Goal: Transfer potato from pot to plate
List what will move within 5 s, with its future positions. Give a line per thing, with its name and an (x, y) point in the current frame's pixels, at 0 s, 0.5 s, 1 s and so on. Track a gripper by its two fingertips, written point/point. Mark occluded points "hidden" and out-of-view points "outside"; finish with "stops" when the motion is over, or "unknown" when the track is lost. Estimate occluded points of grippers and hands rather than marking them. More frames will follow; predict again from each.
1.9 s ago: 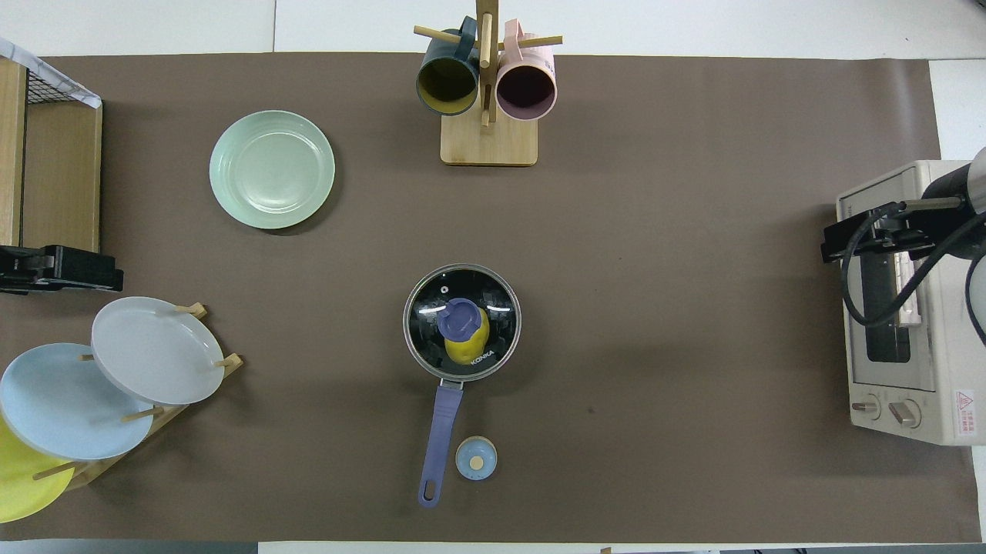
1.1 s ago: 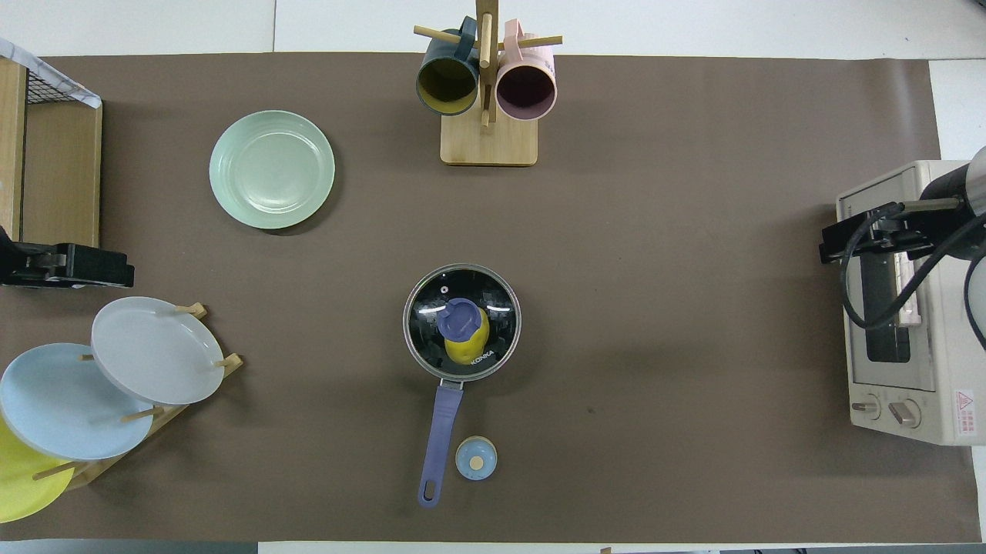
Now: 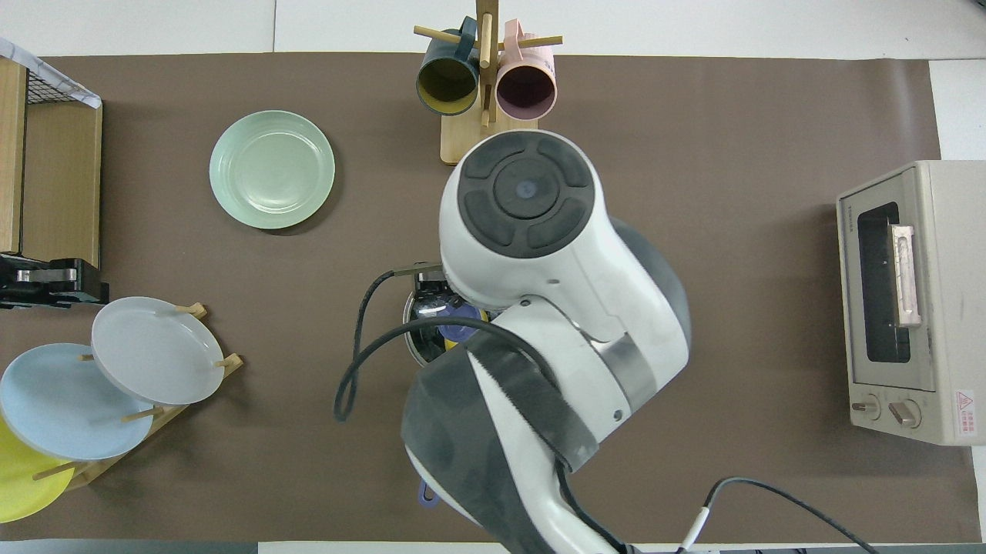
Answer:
glass lid with blue knob: (462, 322) (462, 322) (462, 322) (462, 322) (489, 295) (590, 257) (708, 262) (711, 280) stops
robot's left gripper: (101, 291)/(60, 296) (89, 293)/(75, 294) (112, 280)/(26, 291) (112, 279)/(21, 291) (114, 279)/(23, 291) (176, 290)/(89, 296) (390, 314)/(313, 322) (491, 334)/(430, 332) (491, 335)/(432, 329) (505, 343)/(449, 334) (504, 344)/(448, 334)
robot's right gripper: (525, 281)/(450, 288) (479, 298)/(416, 309) (487, 311)/(432, 325) (484, 318)/(443, 329) (511, 286)/(468, 299) (666, 230)/(625, 247) (749, 251)/(715, 271) (751, 261)/(714, 285) (807, 230)/(740, 252) (862, 245)/(779, 259) (926, 247)/(841, 251)

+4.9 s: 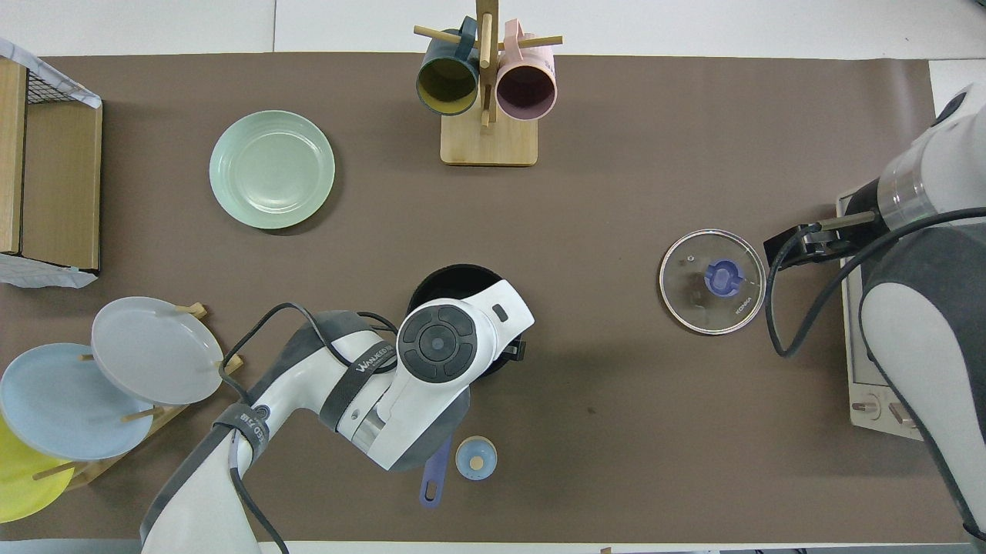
yellow potato: hidden hidden hidden hidden hidden hidden hidden (448, 320) (443, 314) (299, 214) (264, 180)
robot's left gripper: (504, 344)/(449, 334) (491, 338)/(436, 330) (491, 339)/(437, 331) (496, 345)/(443, 337) (497, 346)/(444, 339) (494, 345)/(453, 339) (487, 341)/(453, 337) (466, 327)/(430, 325) (431, 286)/(390, 290) (300, 208)/(263, 215) (272, 177)/(240, 182)
robot's right gripper: (901, 246)/(816, 253) (931, 247)/(846, 249) (916, 224)/(830, 229) (929, 226)/(842, 230) (939, 222)/(852, 224) stops

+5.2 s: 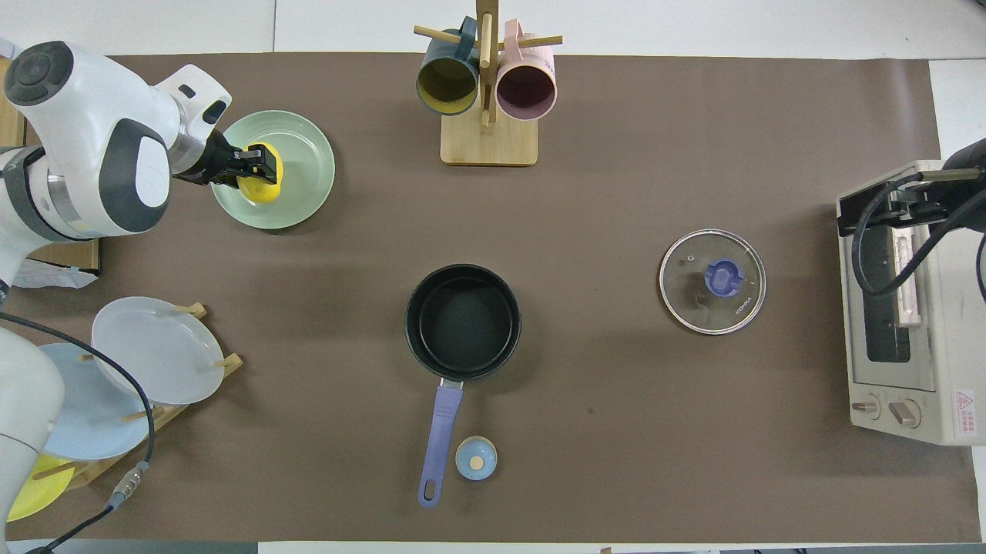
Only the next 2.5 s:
robot's left gripper: (277, 183)/(245, 186) (280, 179)/(232, 184) (181, 167)/(113, 176) (88, 267)/(3, 277) (114, 291)/(29, 296) (101, 276)/(12, 281)

